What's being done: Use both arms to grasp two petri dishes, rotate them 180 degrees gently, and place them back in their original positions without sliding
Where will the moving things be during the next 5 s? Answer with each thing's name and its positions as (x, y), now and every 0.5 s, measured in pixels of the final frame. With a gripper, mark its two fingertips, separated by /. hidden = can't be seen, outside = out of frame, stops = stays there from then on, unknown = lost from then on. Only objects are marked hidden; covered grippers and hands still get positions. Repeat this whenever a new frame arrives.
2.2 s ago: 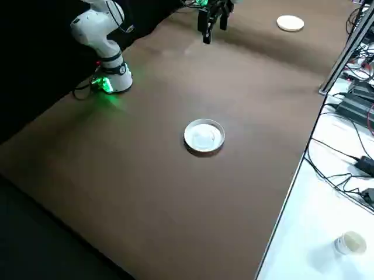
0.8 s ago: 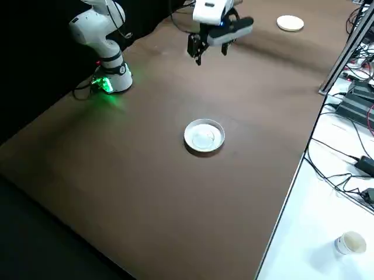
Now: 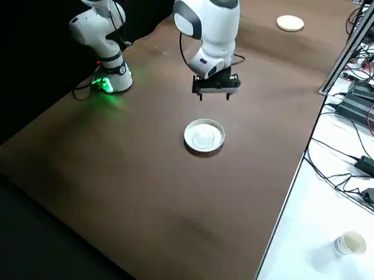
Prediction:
robot's left gripper: outside outside outside (292, 3)/(303, 5) (286, 11)/(296, 12) (284, 14)/(292, 16) (281, 18)/(288, 20) (281, 19)/(288, 21) (280, 21)/(287, 23) stops
robot's right gripper: (202, 99)/(226, 98) (206, 115)/(226, 124) (203, 122)/(221, 132) (205, 129)/(216, 136) (207, 135)/(214, 139) (208, 138)/(214, 141) (207, 139)/(213, 142) (207, 139)/(212, 143) (208, 140)/(212, 142) (212, 141)/(212, 141) (216, 139)/(217, 139)

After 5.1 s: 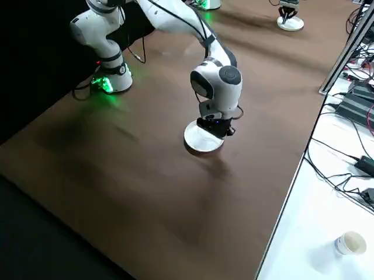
clear petri dish: (207, 130) (210, 128) (212, 125) (209, 123) (204, 121) (207, 120) (211, 118) (215, 117) (220, 119) (223, 122) (214, 132)
clear petri dish: (290, 22) (294, 20) (297, 18) (297, 15) (296, 13) (293, 14) (291, 16) (288, 18) (288, 19) stops
robot's left gripper: (284, 22)/(285, 22) (285, 22)/(285, 22) (291, 17)/(291, 17) (293, 14)/(293, 14) (293, 14)/(294, 14) (292, 15)/(292, 15) (295, 17)/(295, 16) (296, 19)/(295, 18) (293, 22)/(292, 22) (295, 22)/(295, 22) (299, 23)/(293, 22)
robot's right gripper: (218, 135)/(218, 135) (223, 130)/(223, 131) (224, 125)/(224, 126) (222, 124)/(222, 124) (215, 119)/(216, 119) (217, 115)/(218, 115) (224, 113)/(225, 112) (217, 106)/(218, 106) (216, 105)/(216, 105) (216, 114)/(215, 113) (205, 125)/(205, 124)

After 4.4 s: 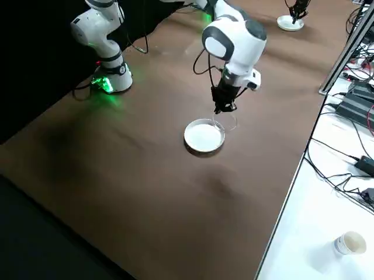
clear petri dish: (224, 120) (215, 131) (211, 135) (209, 137) stops
robot's left gripper: (294, 22)/(294, 22) (298, 23)/(294, 22) (304, 22)/(292, 19) (305, 20)/(297, 15) (305, 13)/(302, 6) (304, 3)/outside outside outside outside outside outside
robot's right gripper: (217, 111)/(217, 111) (207, 123)/(207, 123) (202, 128)/(202, 128) (202, 129)/(201, 129) (203, 132)/(198, 127) (221, 122)/(207, 107) (236, 114)/(223, 98) (240, 99)/(237, 81) (237, 64)/(243, 48) (217, 32)/(227, 18) (198, 20)/(213, 7)

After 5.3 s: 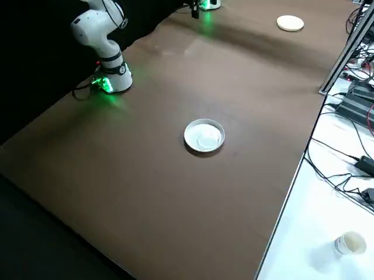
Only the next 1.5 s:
robot's right gripper: (196, 19)/(212, 6) (203, 18)/(217, 5) (204, 23)/(217, 10) (208, 34)/(220, 20)

